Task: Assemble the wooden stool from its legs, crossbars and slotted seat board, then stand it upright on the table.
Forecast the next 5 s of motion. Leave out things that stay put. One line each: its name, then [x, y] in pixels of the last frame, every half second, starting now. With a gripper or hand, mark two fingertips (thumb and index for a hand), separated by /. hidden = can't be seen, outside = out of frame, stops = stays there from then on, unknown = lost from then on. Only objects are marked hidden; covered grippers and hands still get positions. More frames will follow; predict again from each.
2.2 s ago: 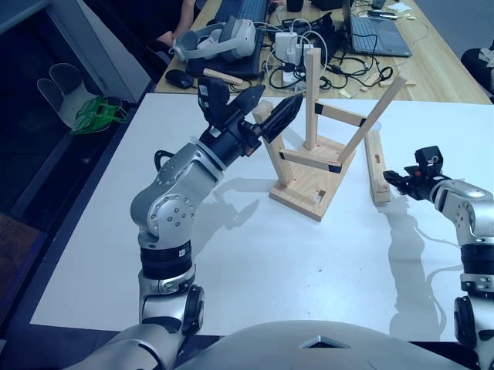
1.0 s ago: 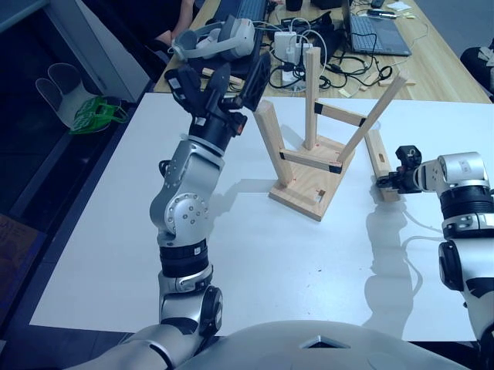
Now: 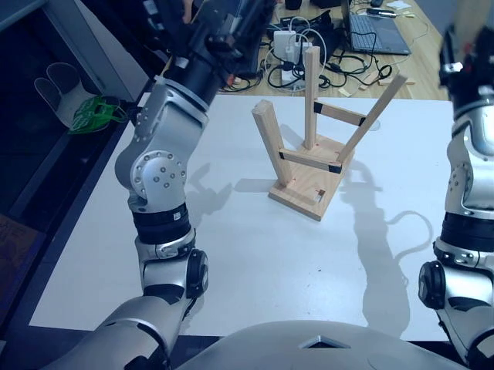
wooden stool frame: [315, 150] [315, 150] [315, 150] [315, 150] [315, 150] [315, 150] [315, 150] [315, 150] [315, 145] [316, 144] [331, 151]
wooden leg with slot: [469, 15] [353, 24] [305, 28] [305, 29] [280, 17] [291, 49] [295, 82] [301, 90] [327, 52] [389, 44] [406, 127]
left gripper: [228, 0]/[276, 0] [266, 13]/[324, 17] [293, 21]/[339, 25] [297, 23]/[326, 27] [266, 5]/[289, 6] [274, 76]/[287, 97] [270, 119]/[277, 141] [273, 128]/[279, 150] [269, 22]/[279, 55] [224, 54]/[252, 68] [275, 116]/[292, 137]
right gripper: [448, 31]/[482, 23] [346, 63]/[372, 39] [303, 77]/[326, 46] [299, 74]/[327, 48] [314, 103]/[343, 68] [309, 74]/[335, 28] [286, 88]/[321, 53] [276, 95]/[313, 74] [325, 25]/[357, 11] [399, 19]/[420, 15] [415, 108]/[428, 105]

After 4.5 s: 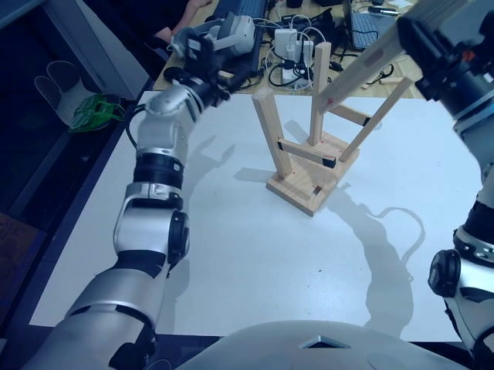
wooden stool frame: [316, 144] [331, 151] [339, 153] [346, 153] [348, 153] [348, 153] [350, 153] [356, 153] [351, 152] [347, 150] [343, 148]
wooden leg with slot: [389, 44] [406, 127] [417, 153] [431, 153] [437, 151] [437, 152] [436, 153] [436, 151] [429, 149] [424, 147] [418, 145]
left gripper: [224, 54]/[252, 68] [275, 116]/[292, 137] [303, 130]/[320, 153] [304, 123]/[323, 142] [299, 120]/[319, 137] [298, 119]/[318, 135] [296, 118]/[317, 133] stops
right gripper: [399, 19]/[420, 15] [415, 108]/[428, 105] [427, 136]/[438, 134] [443, 136]/[454, 135] [450, 133]/[460, 132] [450, 136]/[460, 135] [448, 139]/[458, 137] [439, 138]/[449, 136] [428, 137]/[439, 133] [421, 134]/[435, 129] [415, 132]/[431, 126]
human hand: [202, 0]/[211, 0] [203, 0]/[213, 0] [204, 0]/[214, 1] [188, 0]/[196, 0] [201, 2]/[211, 5] [205, 3]/[215, 7] [206, 6]/[216, 9] [210, 13]/[223, 18] [210, 16]/[224, 21] [209, 12]/[222, 17] [208, 8]/[220, 13]

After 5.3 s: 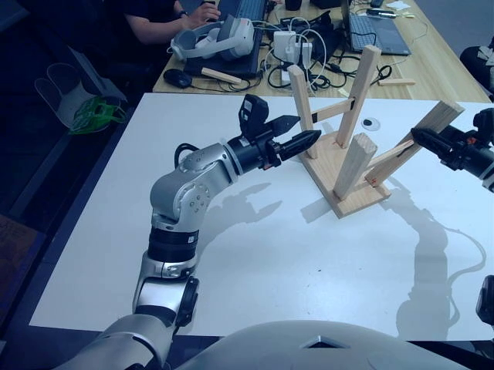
wooden stool frame: [340, 147] [339, 149] [339, 150] [335, 150] [334, 150] [343, 150] [342, 148] [341, 146] [350, 146] [357, 146] [362, 146]
wooden leg with slot: [415, 143] [412, 146] [412, 143] [407, 146] [406, 148] [416, 146] [415, 142] [415, 139] [427, 139] [436, 139] [438, 137]
left gripper: [300, 118]/[321, 132] [300, 118]/[321, 132] [300, 116]/[322, 129] [301, 115]/[323, 128] [301, 115]/[323, 127] [300, 114]/[323, 125] [301, 113]/[323, 124] [302, 113]/[324, 123] [297, 107]/[320, 115] [275, 101]/[300, 101] [209, 98]/[236, 75]
right gripper: [411, 130]/[428, 124] [403, 135]/[426, 126] [401, 133]/[425, 123] [391, 134]/[413, 120] [385, 134]/[406, 117] [395, 128]/[418, 112] [394, 106]/[417, 92] [392, 84]/[417, 73] [384, 105]/[407, 95] [361, 113]/[381, 100] [300, 84]/[317, 54]
human hand: [208, 5]/[219, 11] [208, 8]/[221, 13] [204, 5]/[213, 7] [203, 3]/[213, 5] [203, 3]/[213, 5] [204, 7]/[215, 10] [200, 4]/[211, 5] [196, 2]/[207, 0] [194, 1]/[205, 0] [194, 0]/[205, 0] [200, 2]/[210, 2]

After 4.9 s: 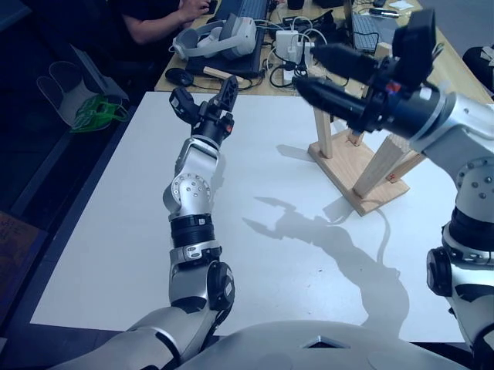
wooden stool frame: [360, 146] [371, 144] [382, 142] [393, 140] [368, 147] [349, 151] [337, 152] [335, 152] [335, 154] [335, 158] [334, 163]
wooden leg with slot: [438, 139] [438, 128] [439, 117] [439, 106] [413, 109] [390, 109] [375, 108] [373, 109] [373, 111] [375, 117] [377, 122]
left gripper: [207, 100]/[234, 76] [219, 91]/[246, 72] [231, 82]/[259, 68] [243, 72]/[271, 65] [233, 71]/[262, 62] [199, 62]/[227, 53] [207, 110]/[226, 104] [262, 194]/[267, 192] [271, 197]/[276, 197] [274, 202]/[278, 203] [277, 206]/[280, 208]
right gripper: [293, 81]/[310, 49] [325, 97]/[345, 74] [356, 114]/[379, 99] [387, 130]/[413, 123] [341, 150]/[355, 136] outside outside [408, 197]/[412, 194] [386, 194]/[389, 192] [385, 199]/[387, 196] [384, 203]/[386, 201]

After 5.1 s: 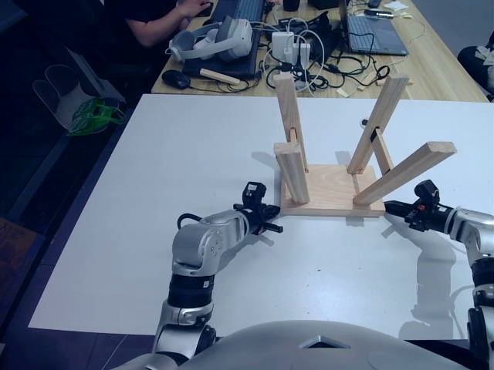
wooden stool frame: [334, 163] [335, 156] [336, 149] [336, 143] [330, 143] [329, 146] [327, 149] [328, 152] stops
wooden leg with slot: [377, 123] [373, 126] [369, 129] [364, 133] [357, 141] [353, 148] [349, 155] [348, 159] stops
left gripper: [277, 207]/[280, 210] [274, 199]/[277, 201] [271, 190]/[274, 191] [269, 182]/[272, 183] [269, 177]/[272, 178] [267, 172]/[270, 174] [266, 168]/[269, 170] [258, 173]/[261, 174] [256, 187]/[260, 189] [269, 194]/[272, 196] [270, 195]/[274, 197]
right gripper: [384, 204]/[386, 202] [386, 203]/[388, 199] [389, 202]/[391, 197] [390, 199]/[393, 193] [390, 190]/[393, 186] [389, 186]/[392, 183] [388, 182]/[391, 179] [390, 187]/[393, 184] [387, 196]/[389, 193] [375, 194]/[378, 191] [373, 197]/[376, 193]

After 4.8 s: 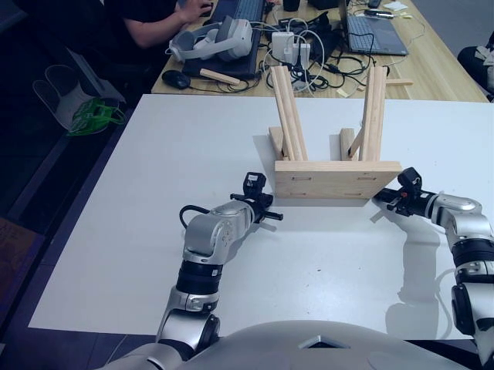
wooden stool frame: [332, 153] [330, 153] [325, 152] [326, 153] [330, 155] [333, 157] [334, 162] [330, 148] [334, 135] [334, 120] [338, 103]
wooden leg with slot: [350, 159] [349, 160] [346, 160] [347, 161] [349, 162] [352, 163] [354, 168] [354, 160] [355, 154] [350, 145] [348, 140]
left gripper: [270, 195]/[273, 197] [271, 195]/[274, 197] [263, 190]/[266, 191] [266, 191]/[269, 193] [269, 192]/[272, 194] [272, 194]/[275, 196] [271, 198]/[274, 200] [267, 189]/[270, 191] [267, 177]/[270, 178] [265, 160]/[268, 162] [264, 136]/[268, 137]
right gripper: [374, 196]/[377, 193] [371, 198]/[374, 194] [367, 198]/[370, 194] [368, 200]/[371, 197] [372, 200]/[375, 197] [375, 202]/[378, 198] [379, 206]/[382, 202] [382, 194]/[385, 190] [386, 183]/[389, 179] [389, 168]/[392, 164] [392, 157]/[395, 153]

